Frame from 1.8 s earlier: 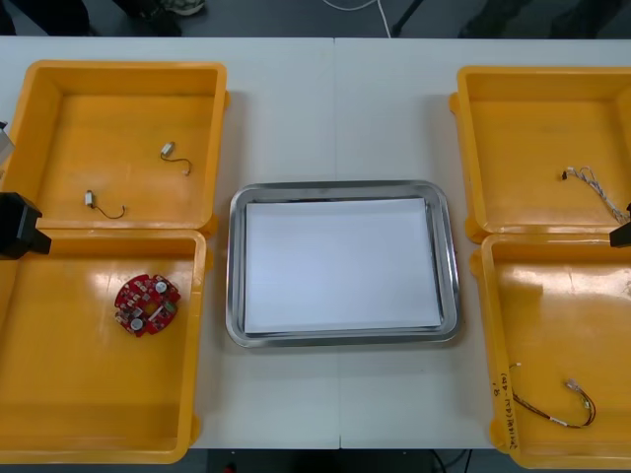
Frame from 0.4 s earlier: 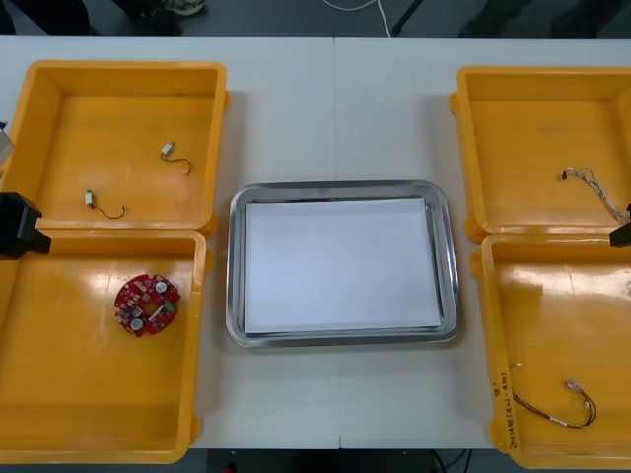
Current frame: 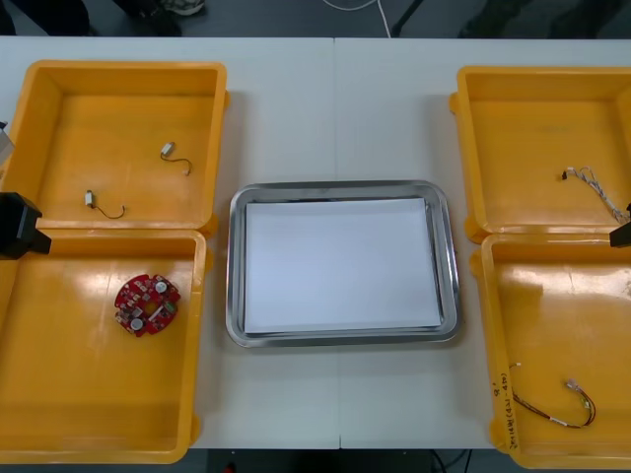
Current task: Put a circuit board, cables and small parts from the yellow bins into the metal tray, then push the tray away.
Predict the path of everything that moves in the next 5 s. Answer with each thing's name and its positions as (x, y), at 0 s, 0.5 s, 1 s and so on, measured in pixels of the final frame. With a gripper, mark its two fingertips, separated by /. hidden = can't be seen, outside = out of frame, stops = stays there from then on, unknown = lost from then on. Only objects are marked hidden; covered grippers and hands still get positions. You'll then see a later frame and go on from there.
robot's left gripper: (47, 249)/(6, 250) (47, 249)/(6, 250) (47, 249)/(6, 250) (47, 249)/(6, 250) (47, 249)/(6, 250) (47, 249)/(6, 250) (47, 249)/(6, 250) (49, 254)/(9, 254) (58, 256)/(19, 255) (86, 257)/(49, 253) (100, 273)/(64, 268)
robot's right gripper: (612, 242)/outside (612, 242)/outside (612, 242)/outside (612, 242)/outside (612, 242)/outside (612, 242)/outside (612, 242)/outside (612, 242)/outside (621, 229)/outside (619, 261)/outside (622, 289)/outside

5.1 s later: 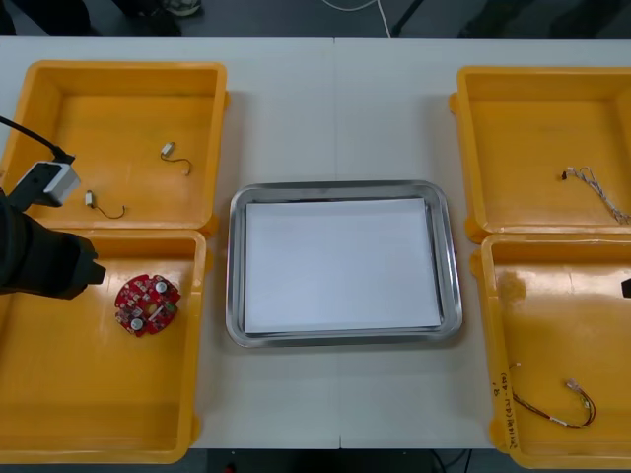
red round circuit board: (147, 305) (147, 305) (147, 305) (147, 305) (146, 305) (146, 305) (147, 305) (141, 309) (128, 318) (116, 331) (115, 330)
multicoloured wire cable: (555, 403) (555, 403) (555, 403) (555, 403) (555, 403) (555, 403) (555, 403) (553, 400) (546, 393) (550, 375) (562, 355)
robot's left gripper: (102, 276)/(66, 271) (123, 295)/(89, 288) (137, 311)/(104, 302) (154, 319)/(124, 309) (159, 325)/(129, 316) (160, 327)/(131, 318) (149, 324)/(140, 321) (145, 323)/(136, 320) (126, 334)/(118, 330) (113, 351)/(104, 347) (118, 354)/(99, 345)
robot's right gripper: (624, 292)/outside (621, 315)/outside (622, 355)/outside (597, 360)/outside (577, 359)/(611, 361) (563, 372)/(595, 372) (563, 389)/(596, 388) (552, 389)/(585, 388) (569, 387)/(573, 387) (581, 367)/(584, 367) (603, 343)/(606, 343)

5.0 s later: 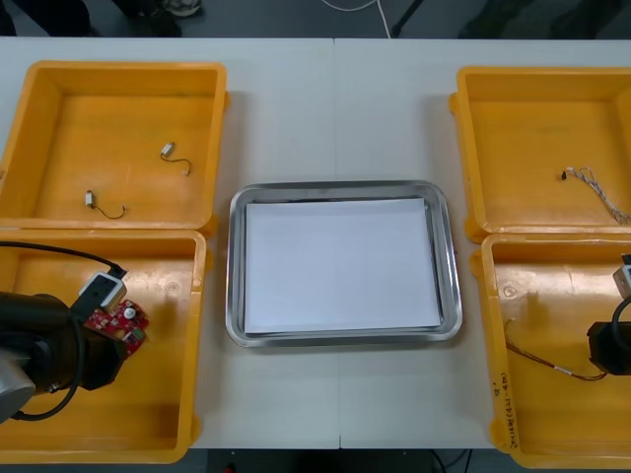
robot's left gripper: (118, 354)/(99, 345) (125, 355)/(96, 343) (95, 340)/(62, 329) (77, 312)/(40, 305) (79, 313)/(42, 306) (103, 313)/(66, 313) (124, 315)/(87, 322) (135, 305)/(100, 320) (144, 305)/(112, 320) (152, 319)/(121, 334) (157, 326)/(126, 340)
robot's right gripper: (603, 343)/(606, 343) (619, 341)/(623, 341) (619, 341)/(623, 341) (602, 340)/outside (616, 321)/outside (611, 309)/outside (609, 330)/outside (583, 360)/(610, 346) (570, 376)/(592, 356) (565, 372)/(587, 350) (560, 366)/(581, 344)

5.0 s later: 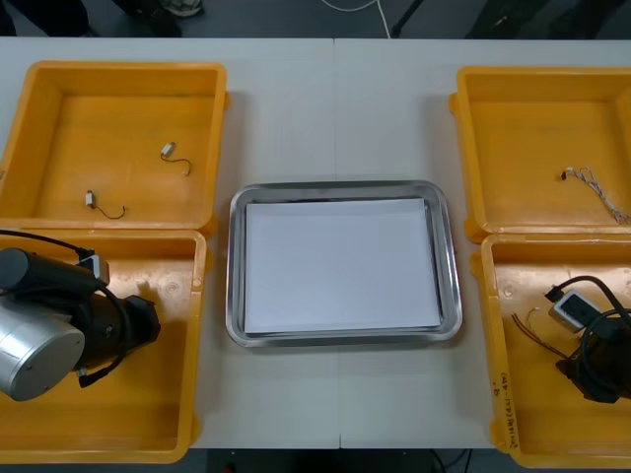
red round circuit board: hidden (126, 316) (124, 317) (113, 319) (101, 311) (97, 283) (129, 239) (188, 236) (220, 250) (251, 264) (282, 278)
multicoloured wire cable: (569, 349) (569, 349) (577, 337) (601, 334) (620, 307) (628, 270) (625, 230) (571, 214) (552, 219) (533, 224) (515, 229)
robot's left gripper: (157, 326)/(126, 340) (148, 335)/(143, 338) (149, 335)/(145, 336) (138, 335)/(134, 337) (122, 333)/(118, 335) (119, 307)/(114, 308) (150, 269)/(145, 269) (203, 269)/(199, 269) (253, 277)/(248, 276) (280, 292)/(276, 291) (289, 305)/(285, 304)
robot's right gripper: (560, 366)/(581, 344) (560, 363)/(579, 345) (568, 348)/(569, 348) (595, 354)/(596, 353) outside outside outside (574, 229)/(574, 229) (529, 234)/(530, 234) (524, 238)/(525, 237) (522, 242)/(522, 241)

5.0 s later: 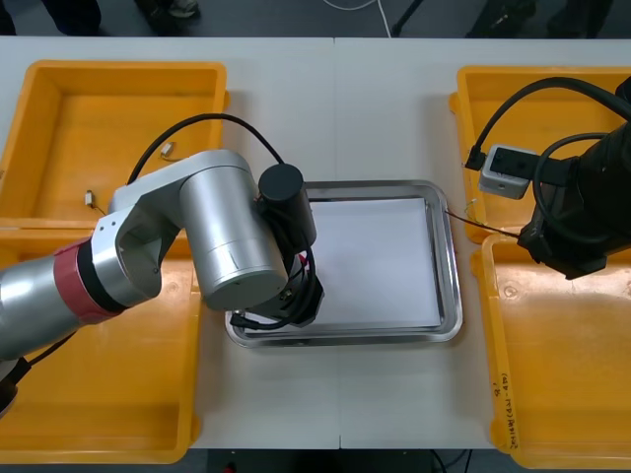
multicoloured wire cable: (515, 229) (515, 228) (516, 227) (516, 227) (516, 227) (485, 229) (436, 243) (396, 263) (384, 274) (379, 280) (377, 288)
robot's left gripper: (289, 305)/(285, 304) (290, 309)/(286, 308) (297, 313)/(280, 307) (305, 313)/(275, 304) (290, 274)/(257, 268) (255, 229)/(219, 228) (200, 214)/(164, 220) (154, 209)/(117, 216) (127, 204)/(90, 206) (111, 205)/(76, 209) (100, 183)/(66, 187)
robot's right gripper: (522, 242)/(522, 241) (522, 243)/(522, 242) (523, 240)/(523, 239) (524, 240)/(524, 239) (524, 241)/(524, 240) (505, 240)/(505, 239) (440, 255)/(441, 254) (398, 268)/(398, 267) (397, 293)/(397, 293) (387, 294)/(387, 294) (382, 303)/(382, 302)

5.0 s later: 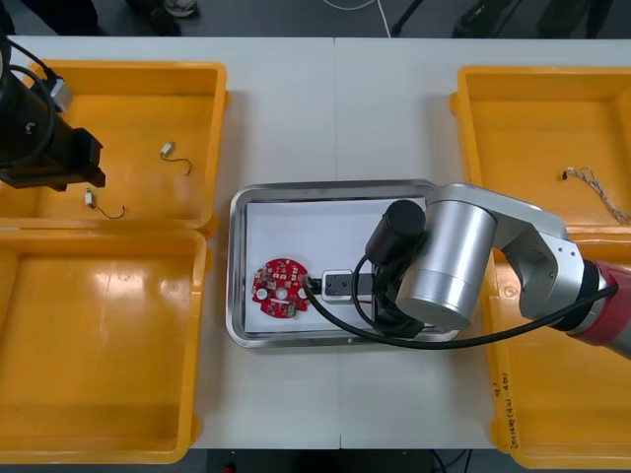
small silver part with wire: (102, 205) (102, 205) (102, 205) (102, 205) (102, 205) (102, 205) (101, 206) (99, 207) (97, 204) (123, 193) (196, 191)
robot's left gripper: (100, 183)/(66, 187) (91, 168)/(58, 171) (96, 178)/(65, 182) (97, 191)/(66, 195) (106, 185)/(76, 189) (107, 195)/(78, 199) (96, 200)/(90, 201) (96, 201)/(90, 201) (90, 192)/(82, 193) (107, 195)/(99, 194) (194, 171)/(186, 170)
robot's right gripper: (382, 303)/(382, 302) (380, 303)/(380, 294) (377, 307)/(378, 276) (395, 293)/(399, 261) (413, 230)/(426, 198) (465, 172)/(493, 151) (550, 151)/(586, 144) (594, 182)/outside (589, 161)/(625, 163) (583, 147)/(617, 151) (576, 152)/(607, 158)

